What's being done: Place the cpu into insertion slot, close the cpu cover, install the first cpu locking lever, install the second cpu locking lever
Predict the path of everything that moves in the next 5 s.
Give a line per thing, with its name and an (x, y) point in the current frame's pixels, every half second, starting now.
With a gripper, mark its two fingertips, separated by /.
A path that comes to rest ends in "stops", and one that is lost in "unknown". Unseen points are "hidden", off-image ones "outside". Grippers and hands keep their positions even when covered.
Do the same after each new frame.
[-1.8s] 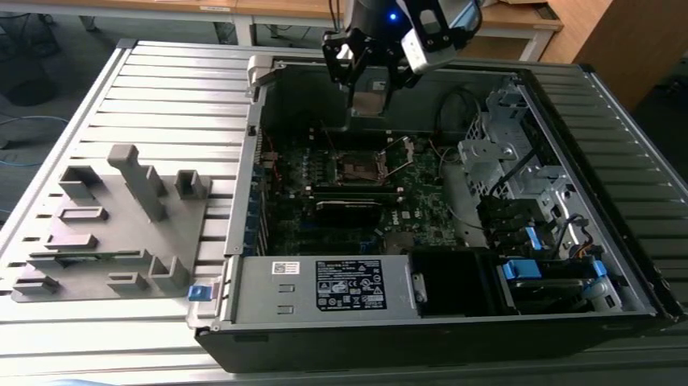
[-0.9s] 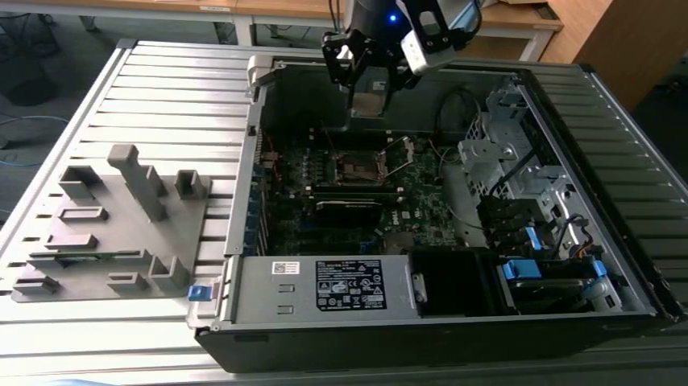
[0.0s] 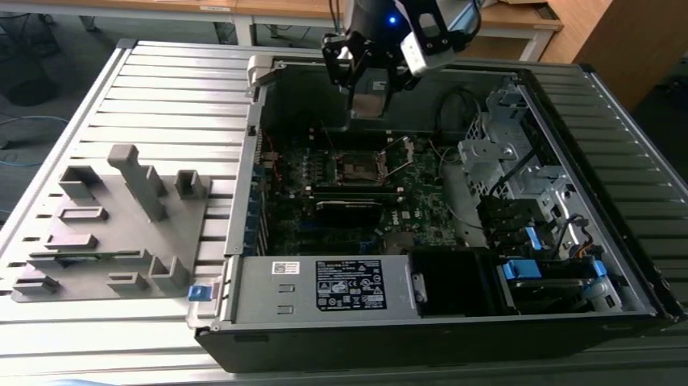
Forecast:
square silver CPU: (368, 106) (367, 108) (367, 110) (367, 112) (367, 113) (367, 114) (366, 117) (365, 119) stops
gripper: (380, 107)/(352, 106) (380, 108)/(352, 108) (380, 110)/(351, 109) (380, 111)/(351, 110) (380, 111)/(351, 111) (379, 113)/(351, 112) (379, 117)/(351, 116) stops

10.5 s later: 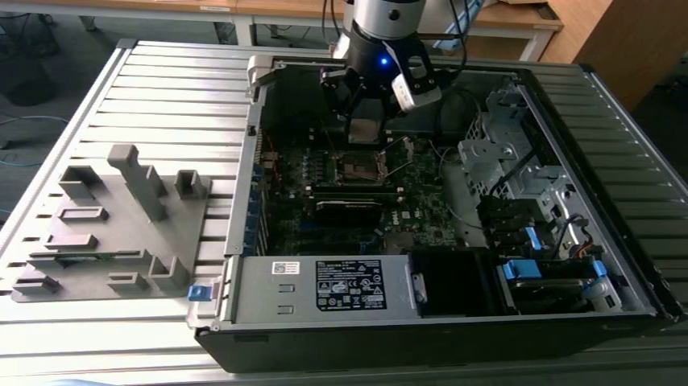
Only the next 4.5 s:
square silver CPU: (363, 132) (363, 133) (363, 135) (363, 137) (363, 140) (362, 143) stops
gripper: (377, 129)/(350, 128) (377, 130)/(350, 129) (377, 131)/(350, 130) (377, 133)/(350, 132) (376, 136)/(350, 136) (375, 140)/(349, 139) stops

